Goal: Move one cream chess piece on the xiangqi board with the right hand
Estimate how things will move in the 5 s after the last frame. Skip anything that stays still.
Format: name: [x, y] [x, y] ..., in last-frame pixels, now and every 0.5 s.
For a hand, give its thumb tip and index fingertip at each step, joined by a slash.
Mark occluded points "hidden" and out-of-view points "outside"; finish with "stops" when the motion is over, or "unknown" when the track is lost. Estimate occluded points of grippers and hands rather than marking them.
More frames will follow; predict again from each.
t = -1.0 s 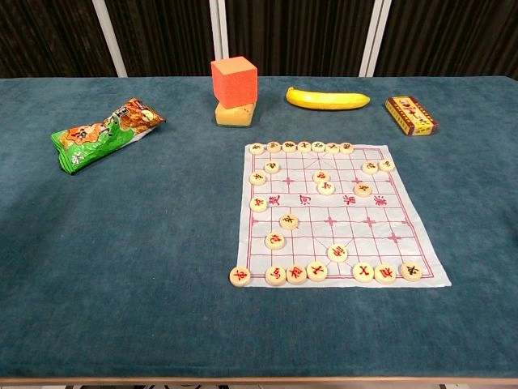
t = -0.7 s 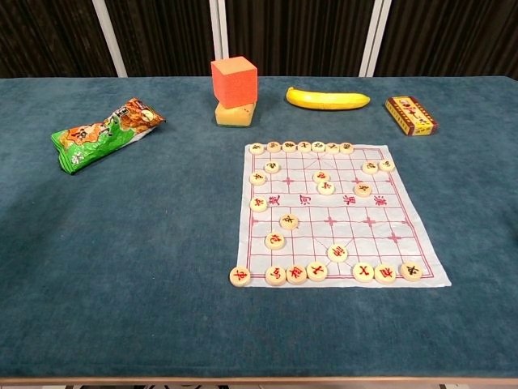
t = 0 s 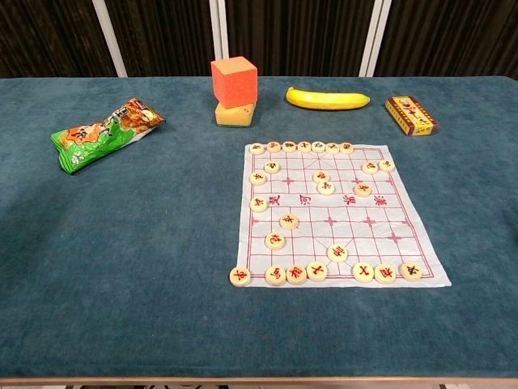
right robot hand: outside outside outside [435, 180]/[412, 111] [370, 205]/[355, 163] [354, 232]/[344, 202] [352, 246]/[346, 220] [350, 259]/[346, 233] [345, 264]/[342, 239] [342, 266]/[339, 241] [338, 270]/[337, 246]

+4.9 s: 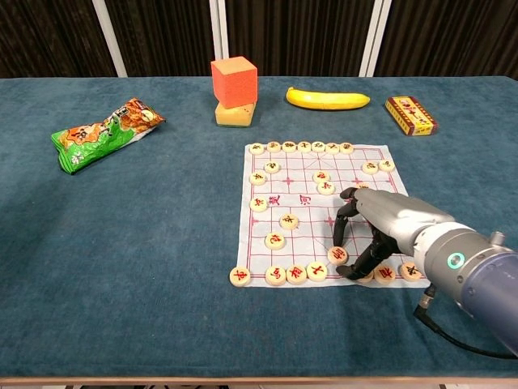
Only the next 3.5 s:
cream chess piece with red general character: [338, 255] [336, 259] [333, 250] [317, 244] [312, 248] [312, 253] stops
right robot hand: [339, 270]/[338, 246] [335, 271]/[337, 248] [333, 263]/[334, 239] [317, 256]/[318, 233] [312, 260]/[314, 237] [314, 256]/[310, 225] [331, 222]/[320, 170] [456, 133]/[472, 74]

